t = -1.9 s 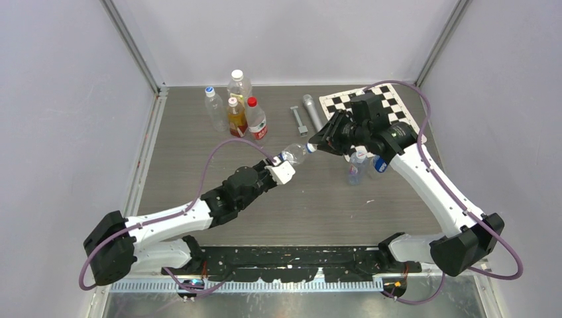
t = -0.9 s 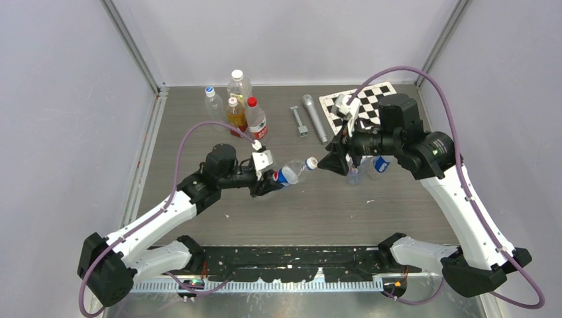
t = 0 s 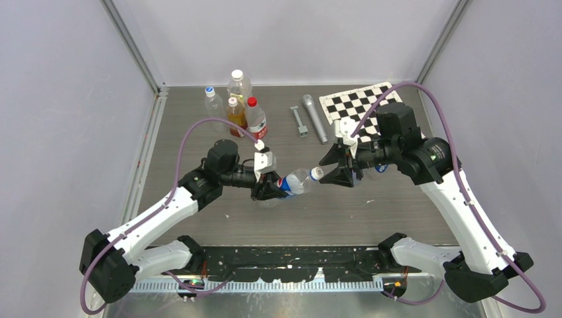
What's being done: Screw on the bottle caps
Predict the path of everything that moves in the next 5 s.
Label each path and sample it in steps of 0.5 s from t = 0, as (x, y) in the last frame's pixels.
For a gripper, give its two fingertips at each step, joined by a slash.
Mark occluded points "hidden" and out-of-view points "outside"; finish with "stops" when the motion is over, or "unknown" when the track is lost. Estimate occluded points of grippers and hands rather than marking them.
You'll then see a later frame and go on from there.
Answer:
clear bottle with blue Pepsi label and white cap: (289, 185) (289, 185) (289, 183) (288, 180) (288, 174) (291, 158) (285, 159) (288, 173) (292, 182) (291, 177) (294, 167)
robot's left gripper: (287, 186)/(287, 193) (287, 187)/(287, 194) (287, 187)/(287, 194) (287, 186)/(288, 194) (285, 174)/(287, 181) (282, 157)/(287, 163) (272, 156)/(277, 162) (286, 178)/(288, 185) (290, 183)/(291, 190) (290, 180)/(291, 187) (284, 165)/(288, 172)
robot's right gripper: (320, 180)/(319, 164) (319, 179)/(318, 165) (318, 178)/(317, 163) (316, 175)/(315, 165) (312, 164)/(315, 157) (314, 144)/(320, 147) (312, 140)/(329, 139) (319, 174)/(325, 152) (321, 180)/(323, 162) (318, 173)/(320, 165) (312, 152)/(319, 153)

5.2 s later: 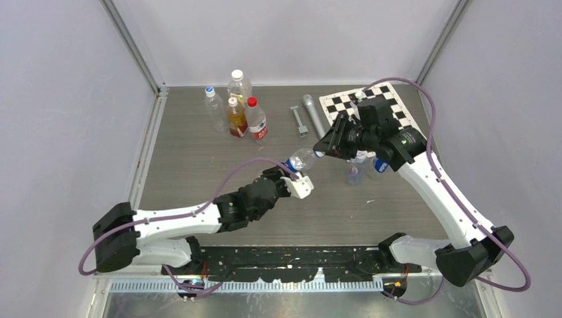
clear bottle with blue Pepsi label and white cap: (295, 164) (291, 161) (289, 161) (293, 164) (293, 162) (296, 161) (314, 164) (328, 168) (331, 174) (330, 176) (328, 177)
robot's left gripper: (285, 164)/(289, 170) (281, 156)/(286, 162) (284, 166)/(288, 172) (291, 165)/(295, 172) (290, 165)/(294, 171) (282, 154)/(295, 172) (259, 150)/(280, 170) (219, 150)/(246, 163) (216, 149)/(243, 162) stops
robot's right gripper: (314, 149)/(321, 152) (313, 138)/(332, 139) (314, 146)/(329, 135) (308, 144)/(316, 139) (309, 141)/(315, 138) (312, 140)/(318, 138) (321, 140)/(329, 136) (333, 146)/(341, 141) (330, 152)/(337, 147) (330, 157)/(338, 152) (326, 161)/(343, 151)

